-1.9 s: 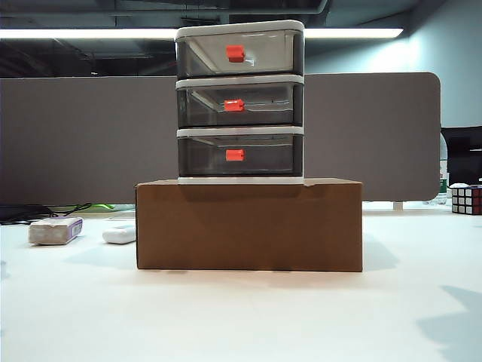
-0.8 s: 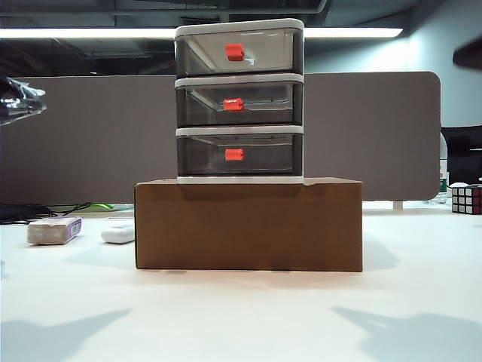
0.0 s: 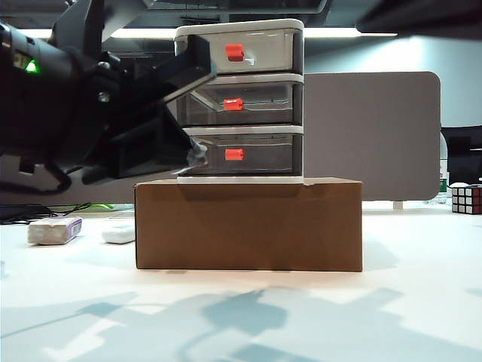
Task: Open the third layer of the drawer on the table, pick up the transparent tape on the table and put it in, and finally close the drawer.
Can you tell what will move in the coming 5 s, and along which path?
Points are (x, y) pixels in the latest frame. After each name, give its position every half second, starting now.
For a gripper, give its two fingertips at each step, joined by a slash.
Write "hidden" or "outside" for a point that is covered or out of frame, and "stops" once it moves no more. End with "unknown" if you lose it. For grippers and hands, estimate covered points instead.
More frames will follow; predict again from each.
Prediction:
robot's left gripper: (199, 158)/(202, 158) (186, 160)/(205, 154) (206, 150)/(238, 142) (213, 146)/(246, 142) (219, 159)/(252, 156) (220, 158)/(252, 156) (214, 162)/(246, 159) (218, 158)/(247, 155) (229, 155)/(236, 155) (235, 154)/(238, 154) (233, 153)/(237, 153)
robot's right gripper: (362, 22)/(362, 22) (334, 55)/(334, 55) (302, 60)/(302, 60) (286, 5)/(286, 5) outside (268, 2)/(268, 2) (259, 10)/(259, 10) (255, 12)/(255, 12) (263, 24)/(263, 24) stops

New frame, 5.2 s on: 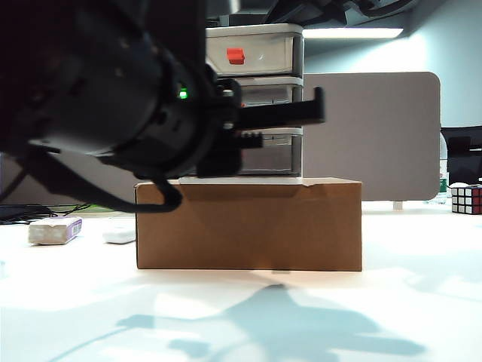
translucent drawer with red handle: (240, 155) (240, 155) (241, 155) (242, 155) (242, 155) (242, 155) (242, 155) (242, 155) (242, 155) (243, 155) (252, 151)
three-tier plastic drawer cabinet: (240, 104) (240, 104) (241, 104) (242, 104) (242, 104) (242, 104) (242, 104) (242, 104) (243, 104) (243, 104) (252, 103)
robot's left gripper: (219, 150)/(222, 150) (213, 159)/(238, 157) (229, 152)/(254, 150) (229, 154)/(245, 153) (231, 155)/(234, 154) (223, 163)/(256, 161) (222, 162)/(254, 160) (224, 162)/(245, 161) (232, 156)/(244, 155) (235, 159)/(239, 159) (249, 154)/(253, 154)
robot's right gripper: (262, 25)/(262, 25) (265, 28)/(265, 28) (266, 31)/(266, 31) (266, 34)/(266, 34) (261, 46)/(261, 46) (257, 57)/(257, 57) (255, 54)/(255, 54) (255, 54)/(255, 54) (255, 54)/(255, 54) (255, 54)/(255, 54) (247, 83)/(247, 83)

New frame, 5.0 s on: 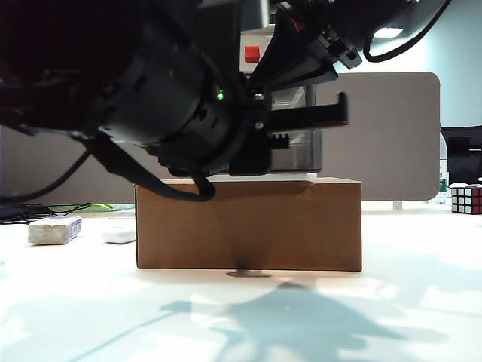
robot's left gripper: (249, 154)/(253, 154) (255, 145)/(260, 145) (169, 106)/(273, 93) (49, 114)/(105, 108) outside outside outside outside outside outside (8, 182)/(21, 186)
robot's right gripper: (247, 83)/(247, 83) (246, 80)/(246, 80) (246, 75)/(247, 75) (269, 25)/(269, 25) outside (284, 26)/(284, 26) (288, 36)/(288, 36) (291, 41)/(291, 41) (291, 41)/(291, 41) (295, 45)/(295, 45) (296, 43)/(296, 43)

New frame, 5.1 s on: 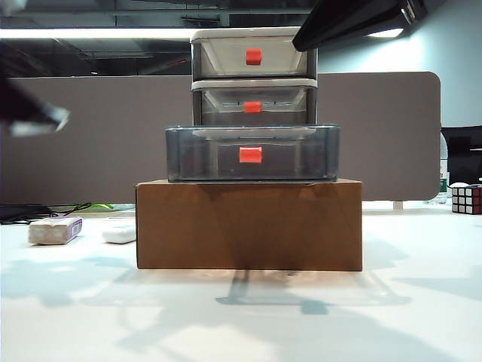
transparent tape roll: (35, 121) (118, 95) (188, 119) (257, 144) (267, 166) stops
robot's left gripper: (44, 122)/(55, 126) (220, 61)/(236, 63) (255, 90)/(275, 92) (244, 112)/(277, 109) (242, 58)/(255, 44) (223, 159)/(225, 157) (228, 169)/(229, 168) (225, 157)/(227, 156) (231, 151)/(233, 151) (219, 137)/(221, 136) (43, 22)/(44, 21)
robot's right gripper: (297, 37)/(297, 37) (302, 15)/(302, 15) (314, 3)/(314, 3) (320, 0)/(320, 0) outside outside outside (243, 44)/(243, 44) (244, 46)/(244, 46) (258, 17)/(258, 17) outside

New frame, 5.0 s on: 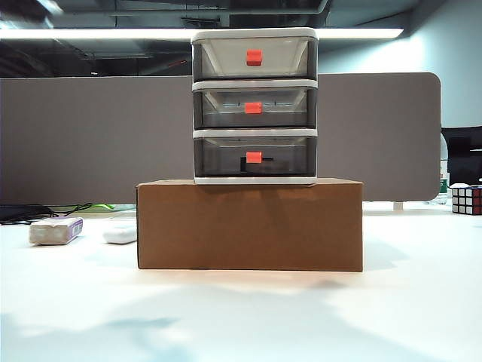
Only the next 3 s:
robot's left gripper: (49, 28)/(50, 27) (16, 116)/(17, 115) (30, 122)/(32, 122) outside outside outside outside
robot's right gripper: outside (423, 27)/(423, 27) (428, 104)/(428, 104) (480, 105)/(480, 105) outside outside outside

